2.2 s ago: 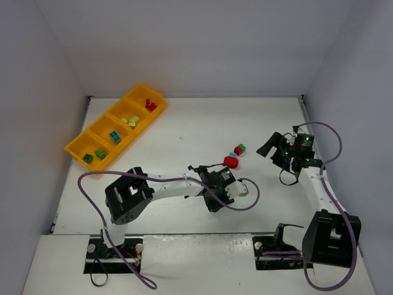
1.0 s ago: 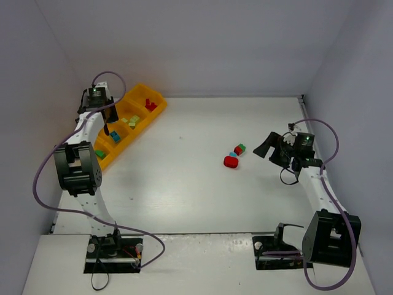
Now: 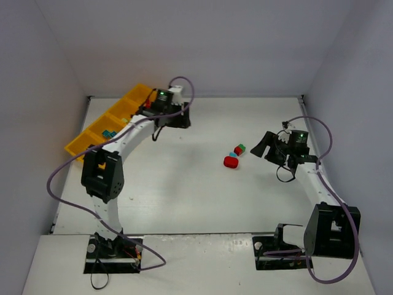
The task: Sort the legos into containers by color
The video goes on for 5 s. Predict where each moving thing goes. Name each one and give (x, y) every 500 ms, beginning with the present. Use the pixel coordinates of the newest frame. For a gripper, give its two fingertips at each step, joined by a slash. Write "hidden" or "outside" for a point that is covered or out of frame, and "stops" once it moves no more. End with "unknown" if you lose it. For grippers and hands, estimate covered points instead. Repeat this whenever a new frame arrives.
small teal lego brick: (233, 155) (233, 155) (233, 155) (226, 157) (216, 161) (209, 163) hidden hidden hidden (210, 155) (209, 155)
rounded red lego piece: (231, 162) (231, 162) (231, 162) (226, 164) (220, 165) (215, 167) (215, 167) (215, 167) (216, 167) (216, 161) hidden
robot's left gripper: (176, 122)/(188, 123) (212, 145)/(223, 148) (219, 153)/(225, 155) (212, 165)/(217, 166) (181, 153)/(186, 153) (182, 154)/(191, 154) (182, 152)/(191, 152) (181, 154)/(191, 154) (185, 153)/(194, 153) (200, 153)/(209, 152) (207, 157)/(215, 156)
robot's right gripper: (251, 151)/(265, 156) (247, 154)/(257, 157) (242, 153)/(247, 155) (226, 154)/(231, 155) (207, 161)/(212, 158) (207, 153)/(223, 142) (206, 172)/(220, 158) (209, 175)/(220, 162) (212, 175)/(219, 165) (212, 167)/(221, 156) (212, 165)/(221, 153)

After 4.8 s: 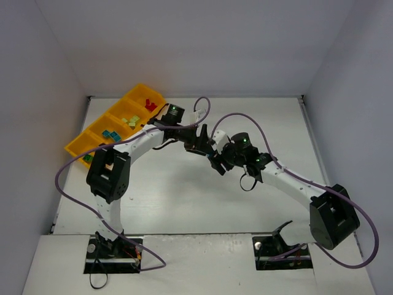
small teal lego brick: (209, 155) (209, 155) (206, 151) (181, 135) (119, 118) (105, 123) (98, 131) (99, 132) stops
robot's left gripper: (207, 155)/(215, 154) (210, 156)/(215, 156) (212, 152)/(215, 152) (187, 135)/(189, 134) (111, 118)/(117, 115) (103, 124)/(109, 122) (100, 126)/(111, 122) (147, 116)/(161, 113) (207, 141)/(216, 140) (214, 149)/(222, 150) (217, 152)/(220, 152)

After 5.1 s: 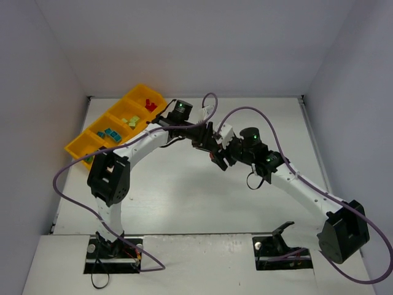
rounded red lego piece: (216, 152) (171, 134) (129, 101) (137, 95) (146, 96) (144, 101) hidden hidden hidden hidden hidden
robot's left gripper: (217, 152)/(220, 152) (170, 135)/(175, 134) (128, 99)/(134, 98) (136, 94)/(141, 93) (140, 88)/(149, 85) (142, 93)/(152, 89) (160, 110)/(171, 107) (160, 126)/(170, 123) (162, 126)/(171, 123) (162, 127)/(172, 124) (165, 128)/(175, 126)
robot's right gripper: (212, 159)/(221, 146) (212, 160)/(228, 143) (214, 153)/(232, 143) (215, 155)/(234, 145) (218, 155)/(237, 147) (232, 151)/(240, 149) (229, 149)/(240, 153) (230, 151)/(239, 158) (232, 150)/(242, 158) (234, 151)/(241, 155) (228, 156)/(235, 156)

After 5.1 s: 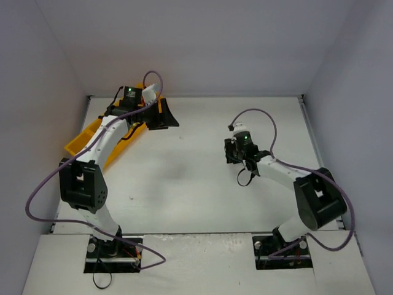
small green lego brick: hidden (222, 136) (220, 141) (219, 142) (212, 140) (153, 129) (117, 135) (92, 148) (95, 163) hidden hidden
small red lego brick: hidden (223, 142) (222, 145) stops
robot's left gripper: (170, 128)/(179, 126) (202, 137)/(210, 136) (211, 138)/(221, 138) (217, 143)/(224, 142) (223, 140)/(225, 140) (166, 126)/(170, 125) (91, 139)/(97, 136) (87, 147)/(93, 144) (81, 145)/(94, 138) (165, 118)/(177, 117) (209, 141)/(217, 139)
robot's right gripper: (227, 156)/(234, 154) (221, 145)/(227, 140) (220, 149)/(225, 144) (219, 150)/(224, 145) (219, 150)/(224, 145) (219, 150)/(225, 145) (217, 151)/(222, 146) (217, 153)/(222, 147) (217, 153)/(222, 147) (218, 151)/(223, 145) (218, 150)/(222, 144)

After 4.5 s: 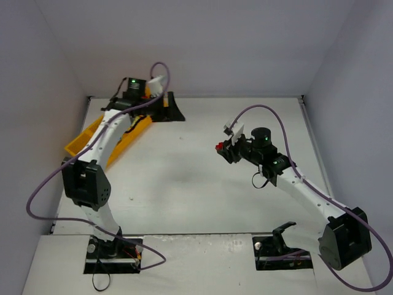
small red lego brick: (219, 146) (219, 146) (219, 146) (219, 146) (213, 142) (172, 114) (143, 102) (140, 98) stops
robot's left gripper: (172, 120)/(184, 119) (210, 141)/(218, 140) (217, 144)/(224, 144) (222, 147)/(225, 147) (221, 147)/(224, 146) (168, 111)/(173, 110) (142, 102)/(147, 101) (134, 88)/(147, 84) (129, 92)/(144, 88) (90, 102)/(112, 97) (73, 167)/(98, 160)
robot's right gripper: (218, 150)/(223, 144) (218, 150)/(222, 144) (218, 150)/(222, 143) (217, 150)/(222, 144) (214, 154)/(227, 139) (218, 153)/(233, 138) (220, 153)/(236, 140) (223, 153)/(241, 140) (234, 144)/(257, 137) (256, 126)/(284, 124) (258, 138)/(286, 136)

